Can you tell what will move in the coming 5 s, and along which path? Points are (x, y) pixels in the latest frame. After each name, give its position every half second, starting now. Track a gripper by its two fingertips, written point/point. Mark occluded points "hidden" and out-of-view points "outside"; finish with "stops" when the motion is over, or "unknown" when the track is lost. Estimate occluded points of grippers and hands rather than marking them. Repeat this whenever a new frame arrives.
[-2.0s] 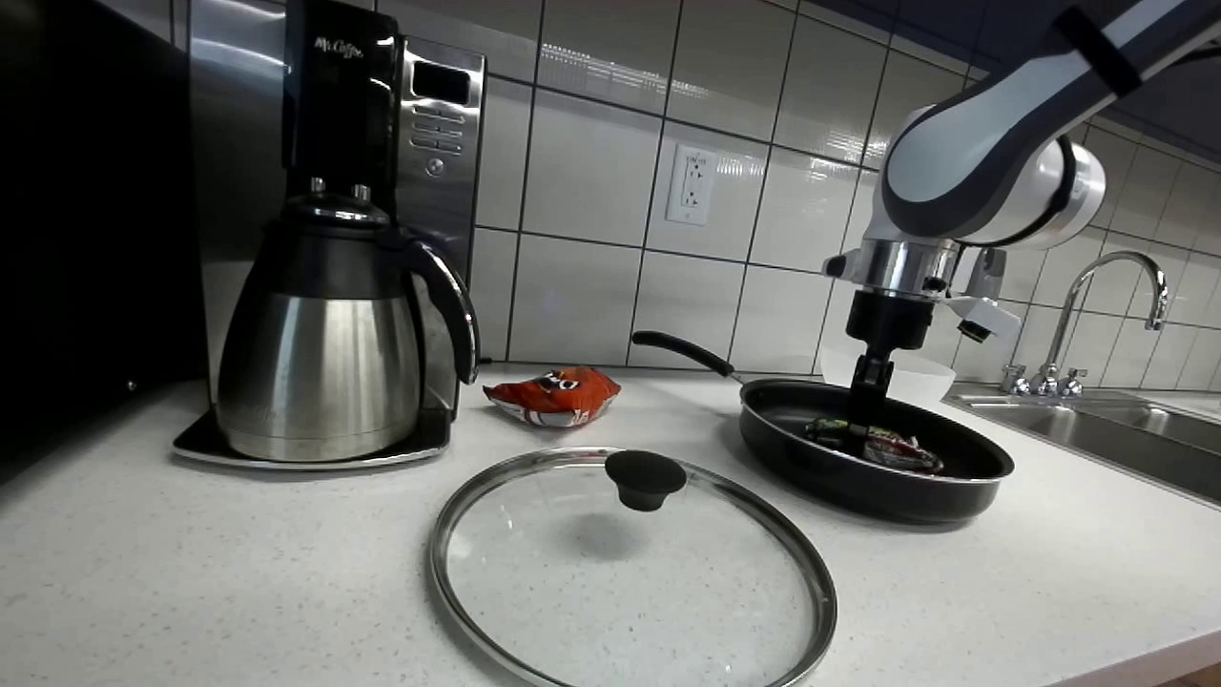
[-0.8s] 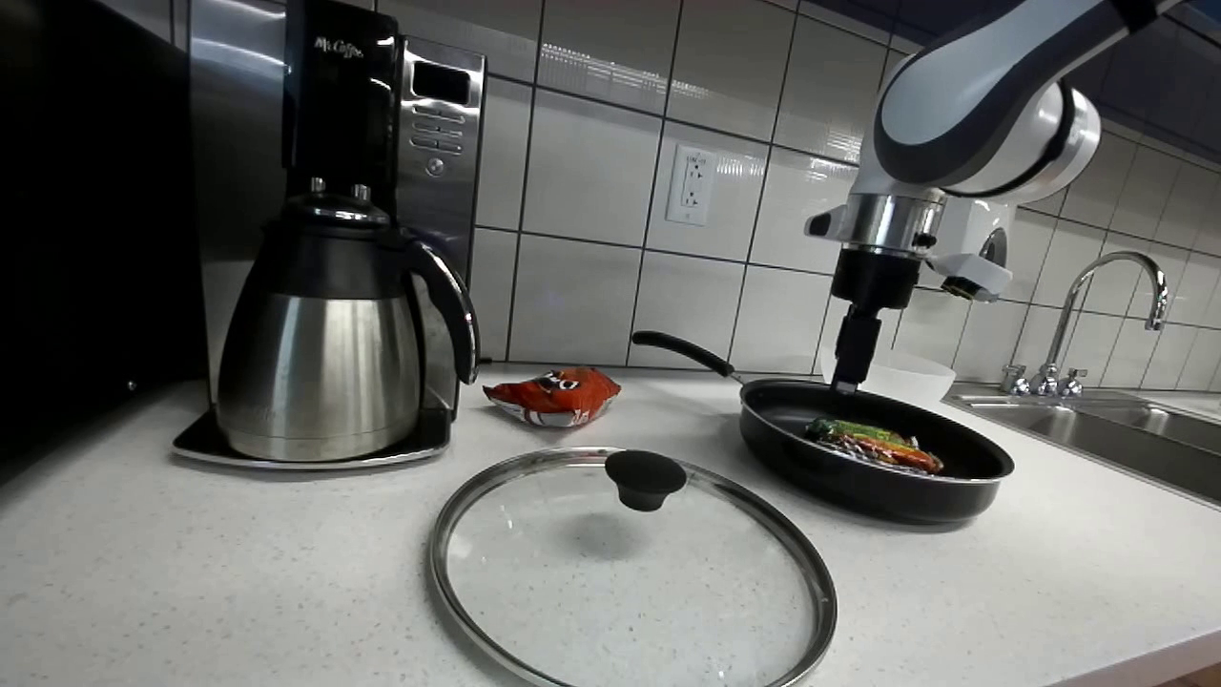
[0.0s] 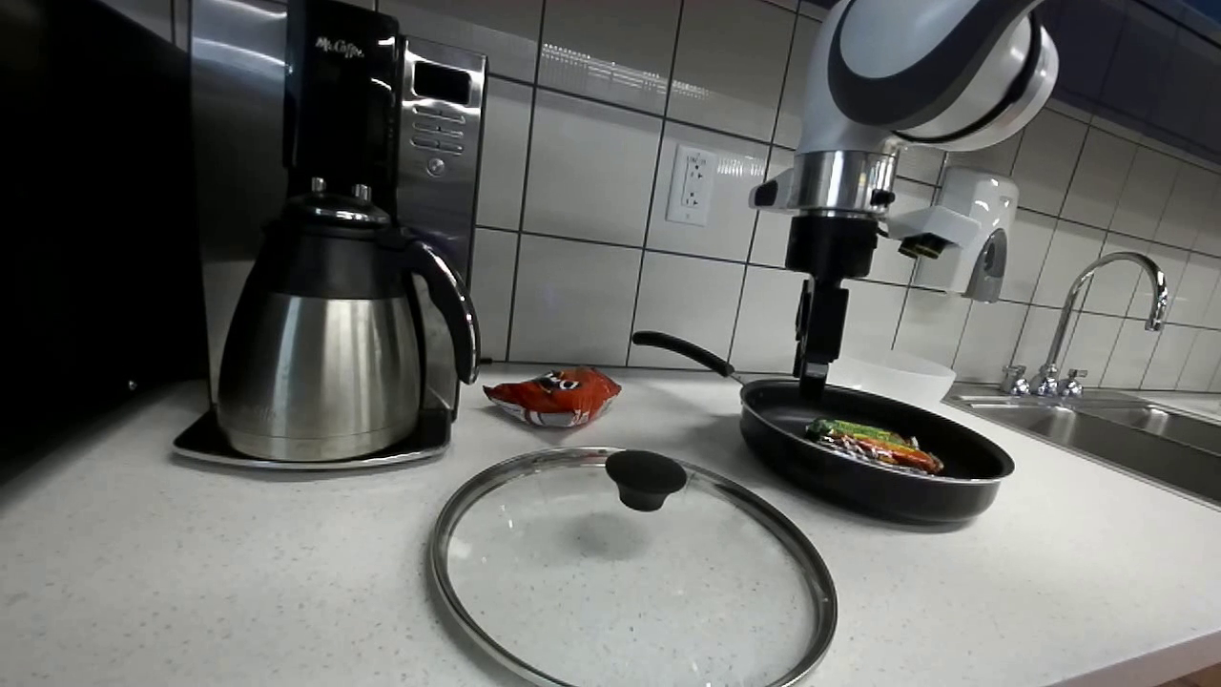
gripper: (801, 378)/(809, 400) (763, 368)/(771, 392) (703, 372)/(704, 399) (665, 373)/(661, 400) (665, 374)/(661, 401) (646, 383)/(639, 412) (624, 390)/(610, 422) (611, 412)/(588, 449) (610, 438)/(581, 481) (619, 450)/(585, 498) (642, 464)/(605, 518)

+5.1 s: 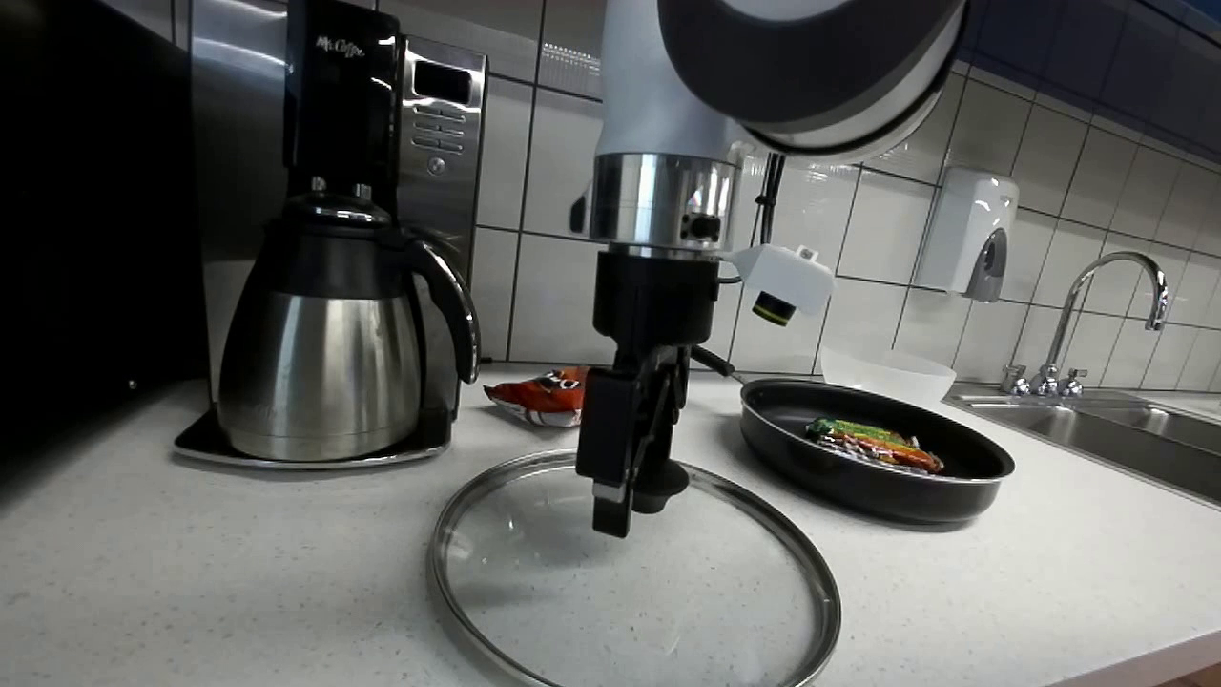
glass lid with black knob: (633, 572) (633, 574) (633, 574) (633, 574) (633, 572) (632, 571) (629, 562) (625, 542) (624, 516) (627, 493) (656, 480)
gripper: (650, 470)/(614, 526) (673, 478)/(640, 538) (676, 477)/(643, 536) (674, 468)/(640, 523) (663, 479)/(638, 519) (662, 481)/(638, 519) (658, 479)/(634, 517) (651, 448)/(626, 483) (650, 422)/(625, 455) (657, 404)/(632, 435) (678, 390)/(655, 420)

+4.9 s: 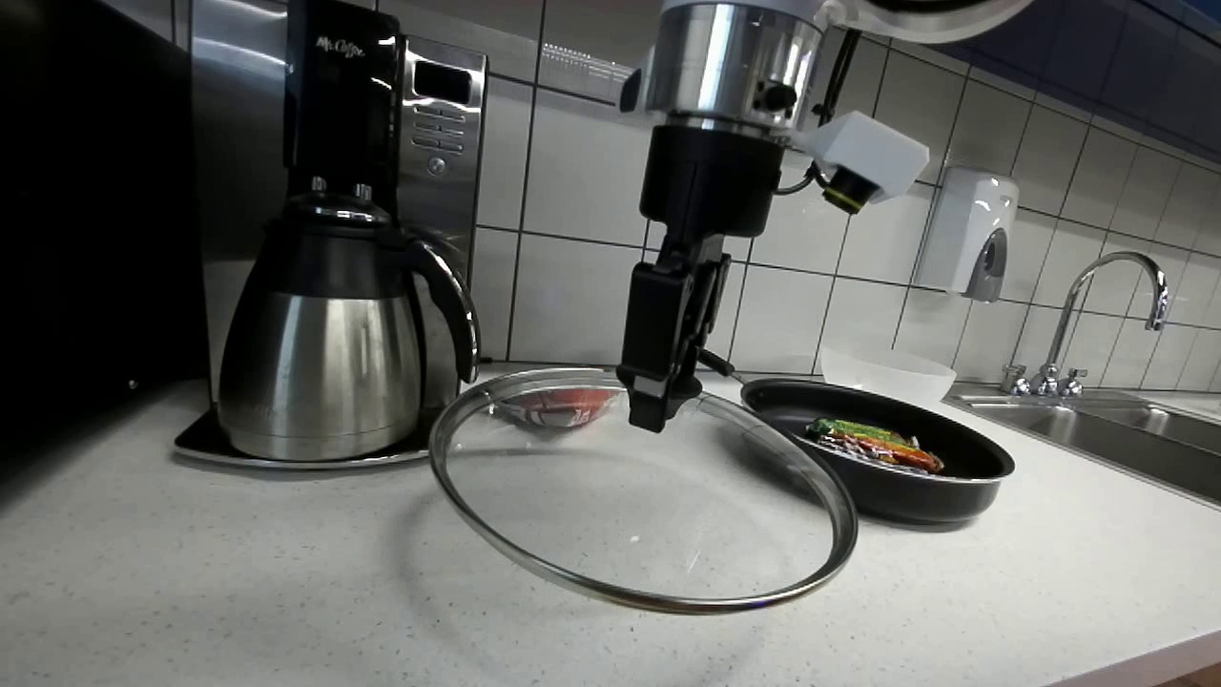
glass lid with black knob: (643, 483) (694, 471) (750, 462) (820, 461) (871, 451) (898, 439) (927, 429) (953, 425) (963, 416) (936, 412) (909, 409)
gripper: (671, 394)/(647, 424) (705, 379)/(687, 409) (754, 369)/(740, 398) (821, 378)/(811, 406) (866, 375)/(857, 400) (890, 371)/(885, 393) (919, 368)/(917, 389) (944, 368)/(945, 387) (956, 364)/(958, 382) (938, 357)/(939, 373) (909, 359)/(910, 374)

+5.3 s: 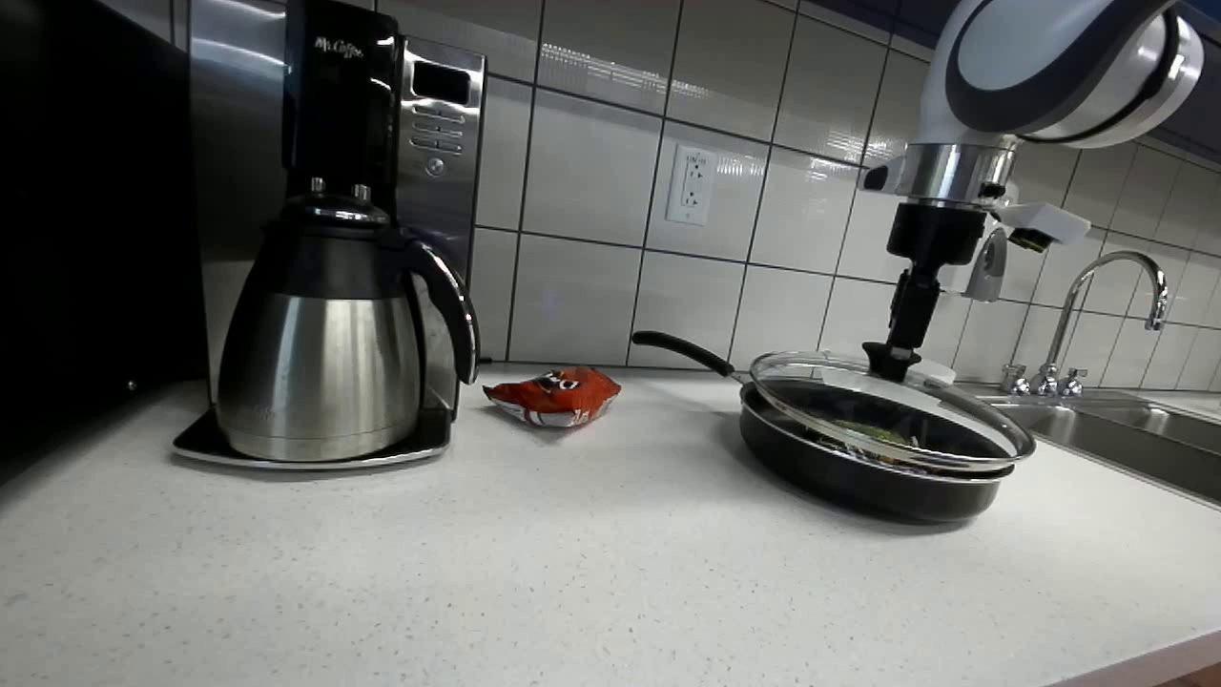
gripper: (890, 364)/(891, 379) (876, 369)/(876, 383) (875, 372)/(875, 387) (879, 378)/(879, 393) (879, 381)/(879, 395) (878, 370)/(879, 389) (877, 344)/(878, 364) (888, 307)/(889, 323) (913, 306)/(909, 320) (945, 301)/(939, 314) (982, 295)/(976, 310)

